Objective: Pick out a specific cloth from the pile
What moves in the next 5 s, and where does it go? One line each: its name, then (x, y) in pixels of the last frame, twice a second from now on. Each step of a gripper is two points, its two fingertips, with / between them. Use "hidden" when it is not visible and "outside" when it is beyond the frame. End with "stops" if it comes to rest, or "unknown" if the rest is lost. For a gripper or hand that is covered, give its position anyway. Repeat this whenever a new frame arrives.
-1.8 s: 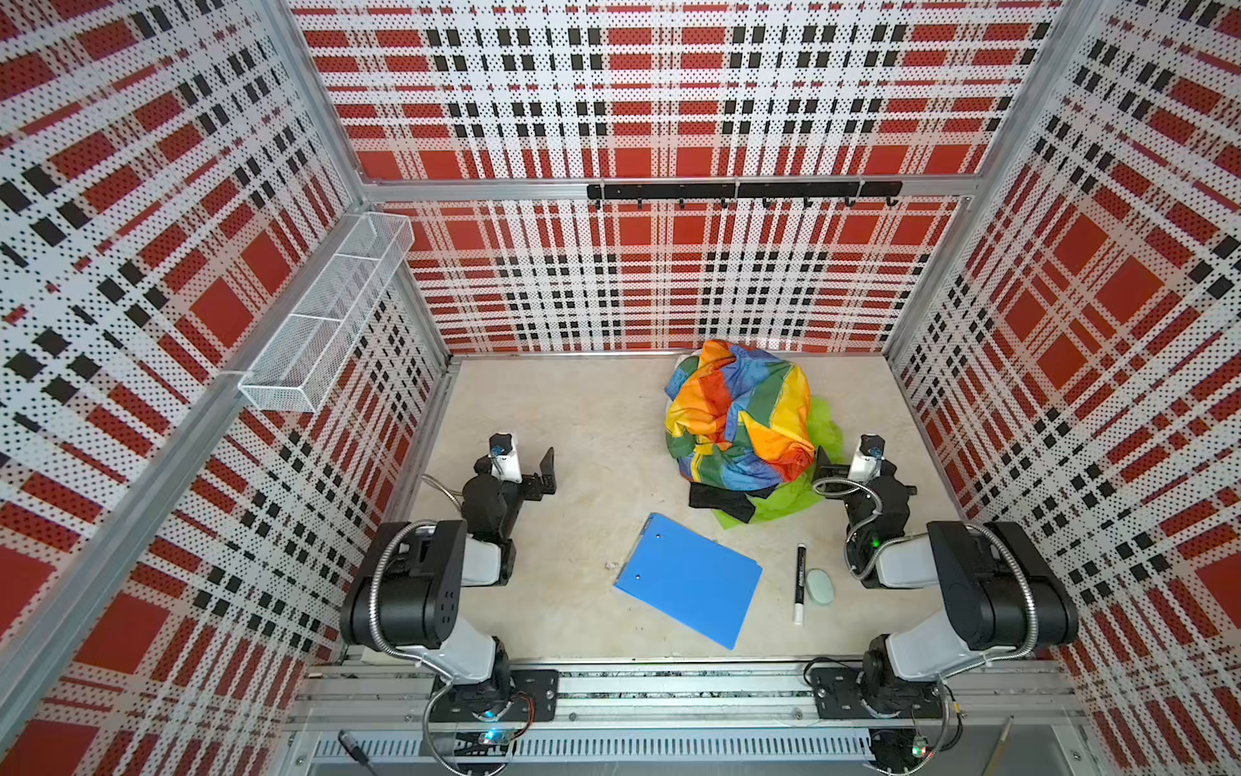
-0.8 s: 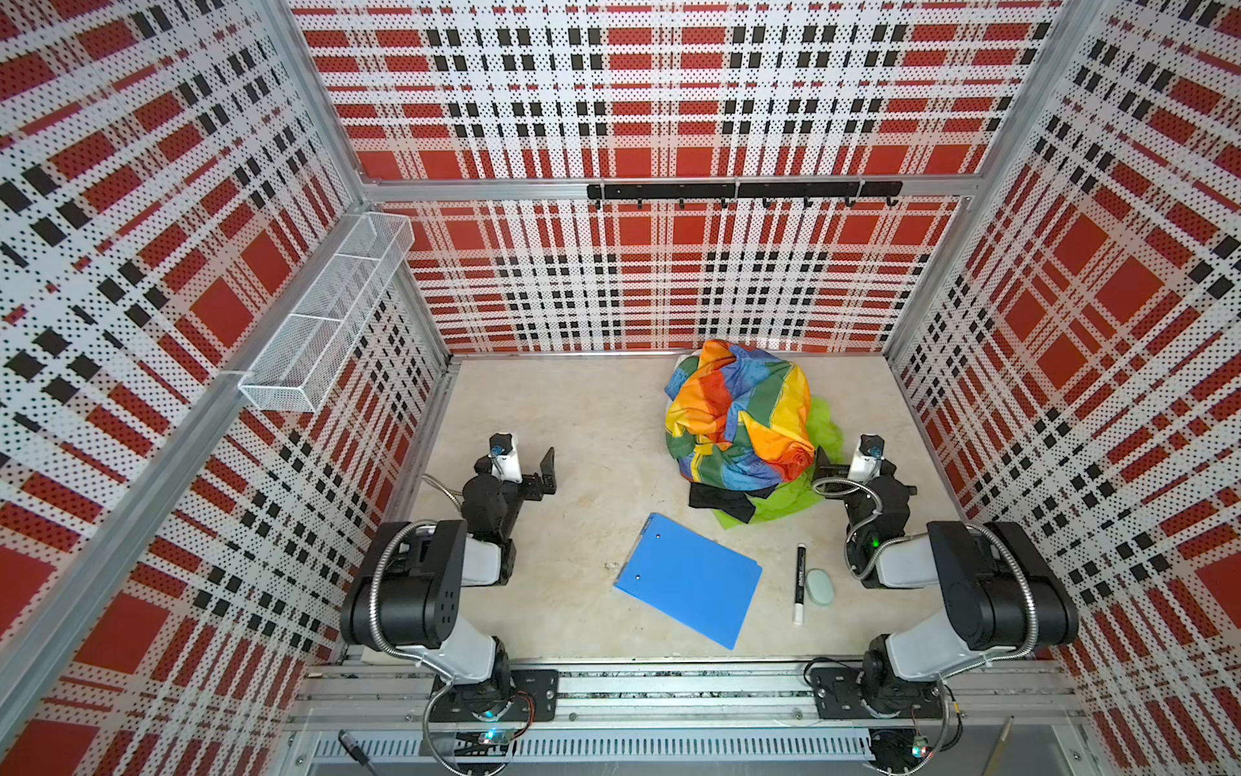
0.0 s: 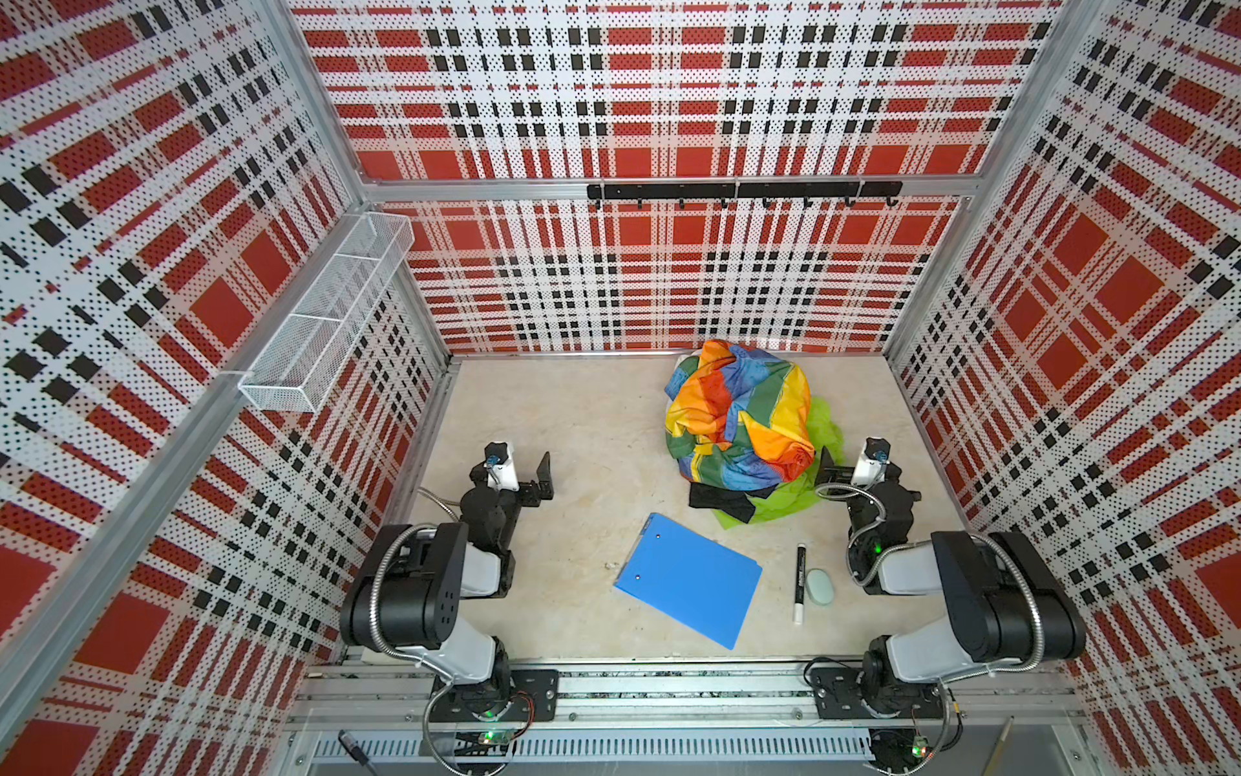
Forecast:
rainbow striped cloth: (739, 415) (739, 415) (739, 415) (739, 415) (739, 415) (730, 409) (719, 400) (718, 403) (722, 407) stops
left gripper: (489, 454)/(547, 452) (498, 436)/(558, 435) (571, 383)/(638, 381) (618, 383)/(668, 393) (639, 393)/(679, 409) (636, 391)/(676, 407) stops
right gripper: (824, 446)/(882, 448) (838, 421)/(900, 425) (812, 406)/(864, 414) (786, 426)/(818, 418) (773, 439)/(789, 426) (762, 419)/(771, 410) (748, 373)/(755, 366) (737, 380)/(746, 370) (738, 401)/(751, 385) (757, 412)/(772, 392) (765, 433)/(775, 419)

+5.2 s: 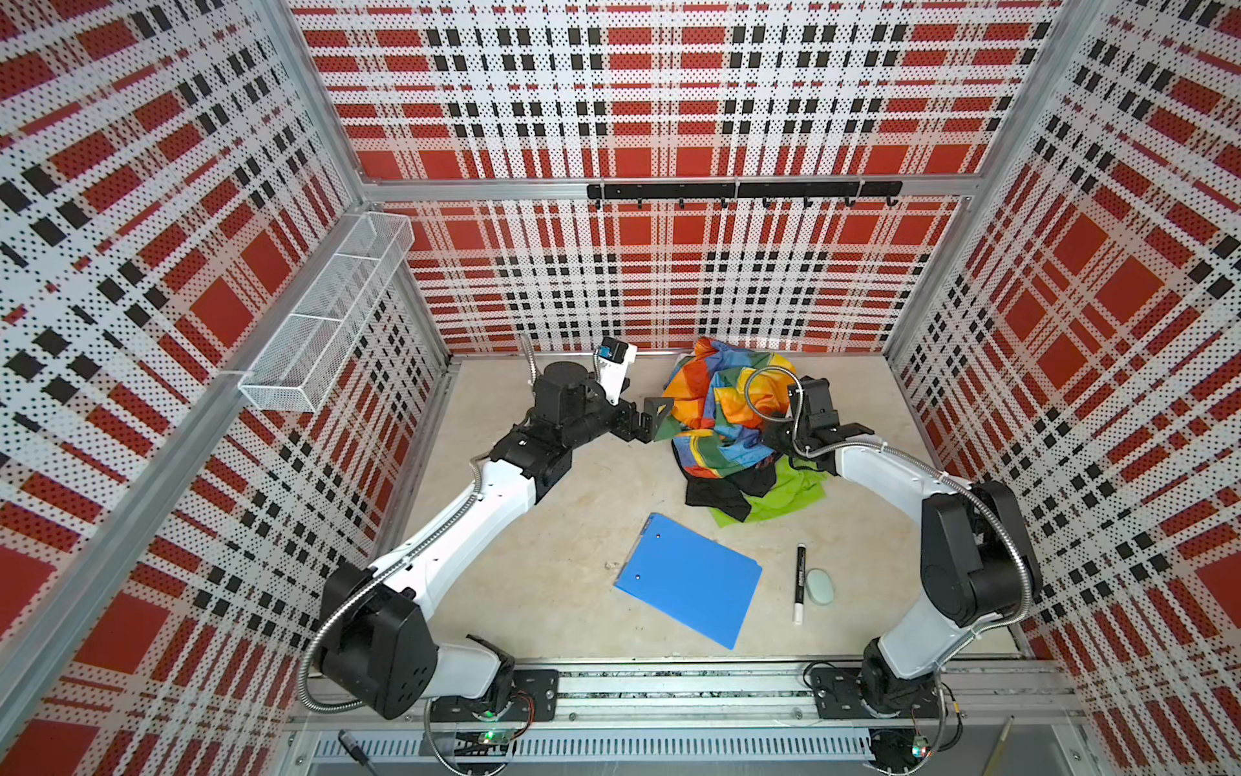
lime green cloth: (783, 458) (785, 458) (783, 454) (783, 444) (783, 444) (783, 444) (783, 444) (783, 444) (790, 442) (822, 431) (829, 425)
rainbow striped cloth: (727, 407) (721, 394) (700, 392) (706, 404) (706, 404) (706, 404) (706, 404) (706, 404) (710, 405) (730, 411) (729, 411)
black cloth: (731, 477) (739, 464) (739, 452) (745, 452) (745, 452) (747, 450) (747, 450) (747, 450) (754, 450) (789, 452) (789, 450)
dark red patterned cloth: (760, 438) (766, 411) (731, 371) (735, 413) (739, 411) (741, 411) (741, 411) (741, 411) (744, 410) (763, 406) (759, 404)
left gripper: (630, 386)/(673, 400) (626, 382)/(669, 396) (626, 382)/(671, 398) (626, 382)/(671, 398) (627, 382)/(671, 398) (634, 384)/(674, 404) (648, 398)/(687, 422) stops
right gripper: (762, 436)/(770, 429) (758, 376)/(764, 369) (716, 363)/(721, 357) (702, 413)/(710, 402) (720, 401)/(733, 376) (794, 391)/(806, 366) (804, 423)/(819, 400) (804, 437)/(816, 420) (812, 433)/(818, 425) (831, 396)/(836, 388) (826, 379)/(832, 372)

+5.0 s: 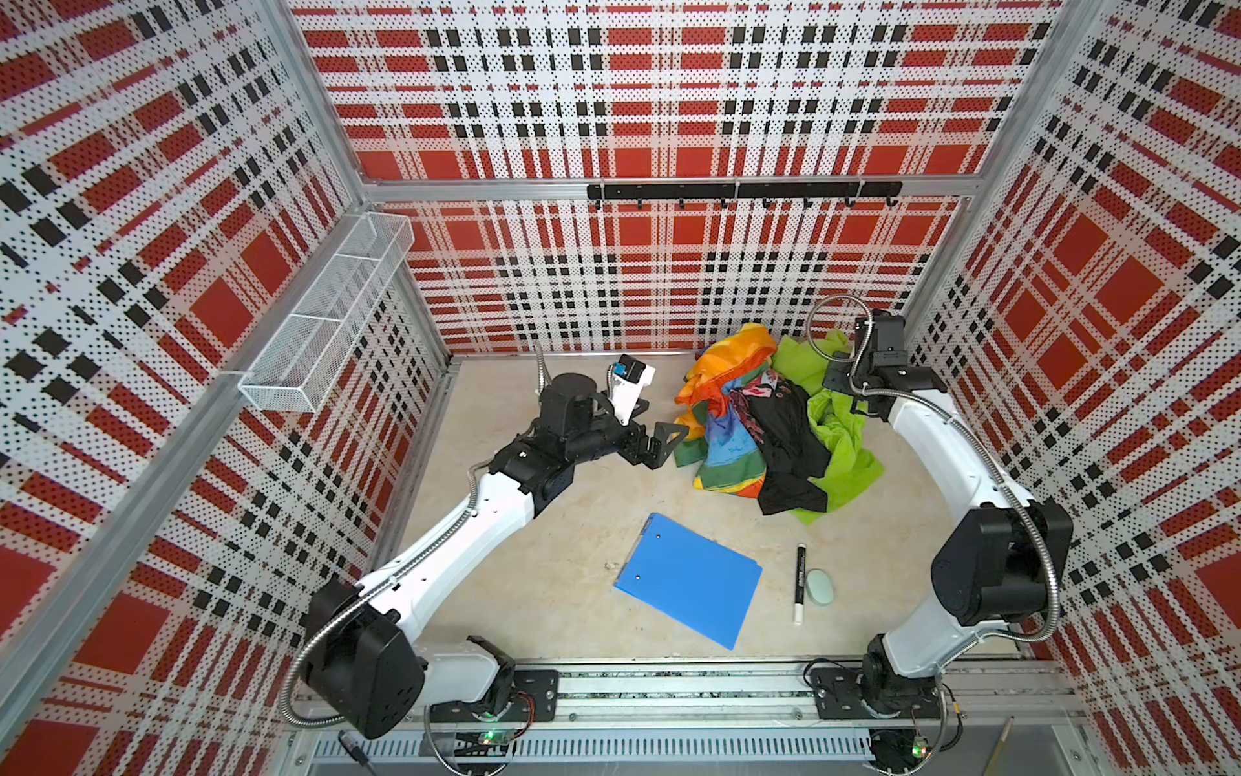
lime green cloth: (830, 425) (844, 411) (851, 396) (869, 355) (891, 311) (854, 261) (673, 296) (591, 346) (539, 357) (560, 409) (576, 452)
dark red patterned cloth: (758, 404) (762, 407) (764, 409) (773, 413) stops
left gripper: (650, 402)/(688, 427) (652, 404)/(690, 429) (652, 404)/(690, 429) (652, 404)/(690, 429) (652, 404)/(690, 429) (616, 378)/(653, 398) (528, 361)/(575, 367) (471, 413)/(519, 406) (466, 409)/(510, 409) (468, 408)/(516, 407) (479, 411)/(522, 406)
right gripper: (826, 378)/(832, 371) (840, 357)/(845, 349) (849, 341)/(855, 334) (879, 318)/(885, 310) (909, 294)/(917, 285) (883, 234)/(896, 221) (697, 249)/(709, 237) (595, 294)/(605, 284) (568, 306)/(578, 295) (571, 361)/(578, 352) (582, 424)/(588, 416)

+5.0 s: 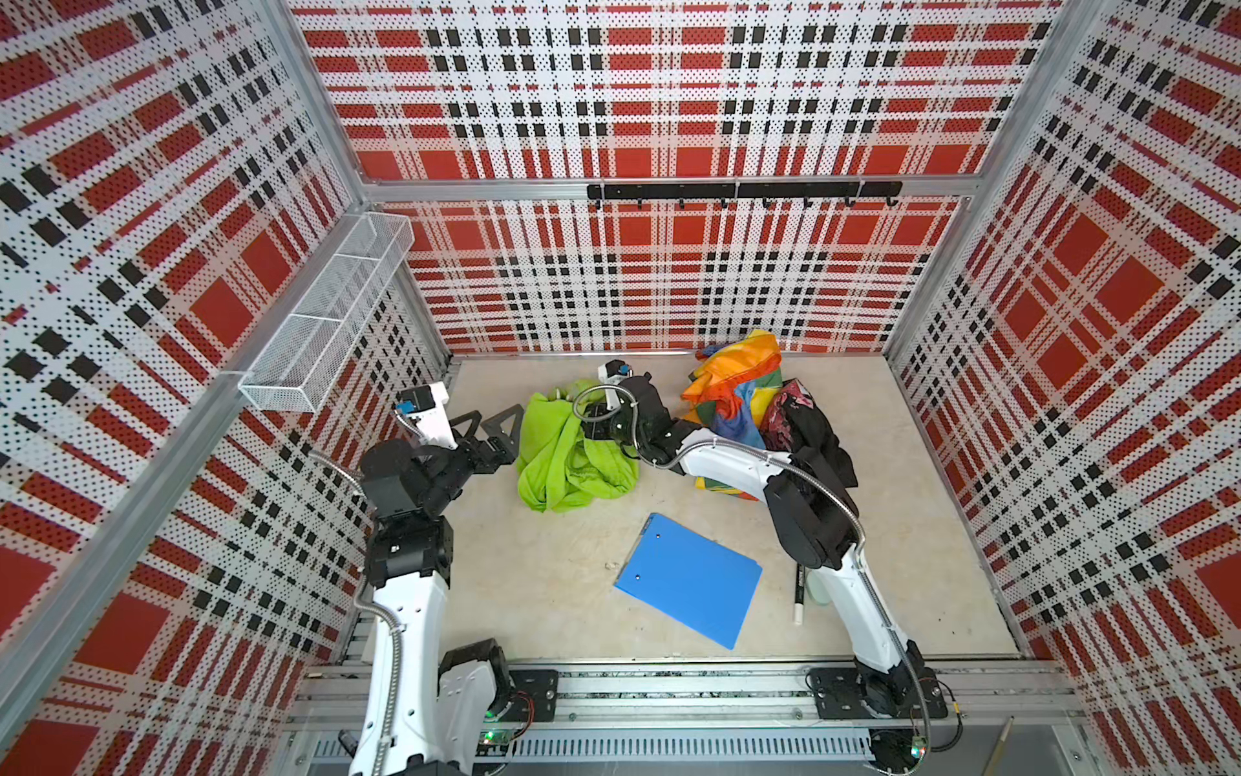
lime green cloth: (576, 452) (576, 457) (577, 458) (582, 458) (584, 458) (593, 454) (590, 437) (589, 429) stops
left gripper: (479, 411)/(522, 405) (482, 414)/(523, 407) (485, 415)/(526, 407) (508, 414)/(545, 413) (584, 413)/(595, 437) (623, 413)/(632, 440) (619, 401)/(627, 428) (614, 385)/(621, 414) (585, 373)/(598, 399) (505, 433)/(543, 431) (497, 450)/(550, 450)
right gripper: (582, 423)/(587, 415) (589, 443)/(595, 434) (591, 455)/(600, 431) (609, 440)/(626, 416) (656, 430)/(698, 422) (691, 438)/(737, 429) (710, 448)/(761, 442) (720, 458)/(773, 453) (733, 465)/(785, 459) (755, 462)/(806, 457) (784, 457)/(836, 452)

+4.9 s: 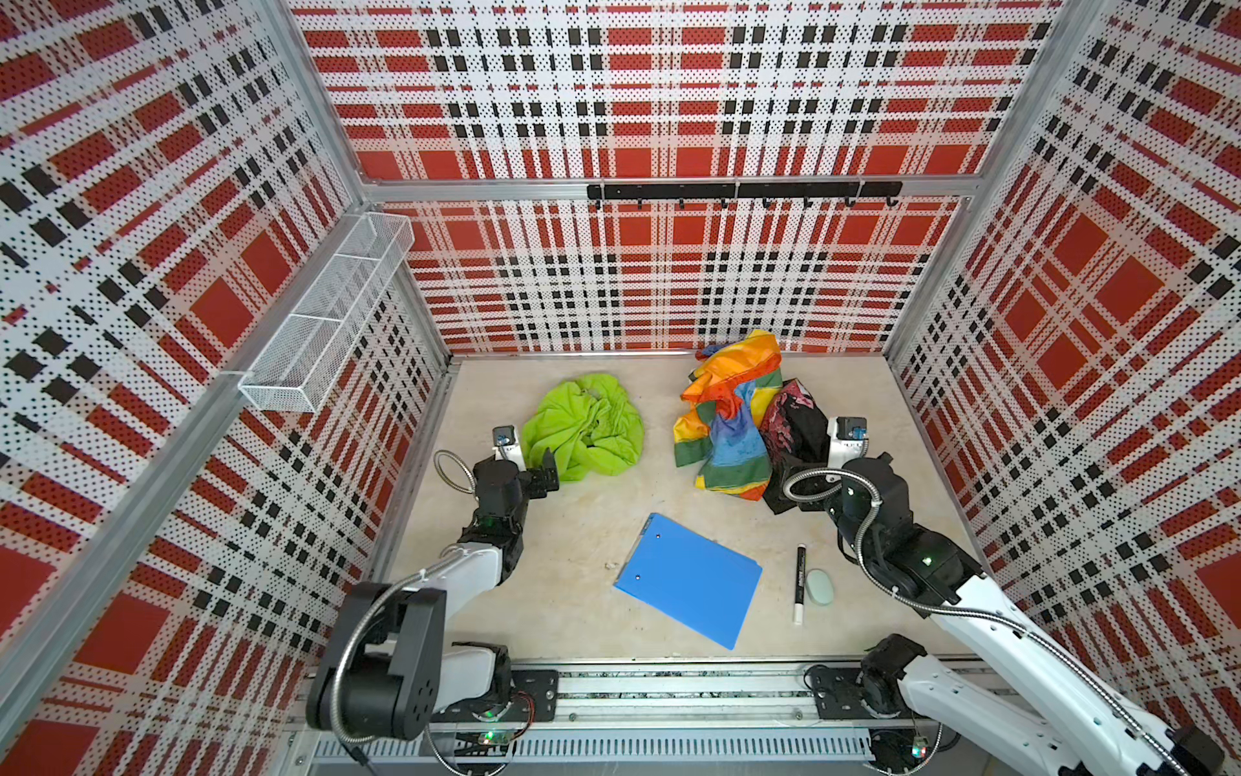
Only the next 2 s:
right gripper: (779, 458)/(832, 454) (801, 452)/(853, 446) (818, 454)/(872, 451) stops

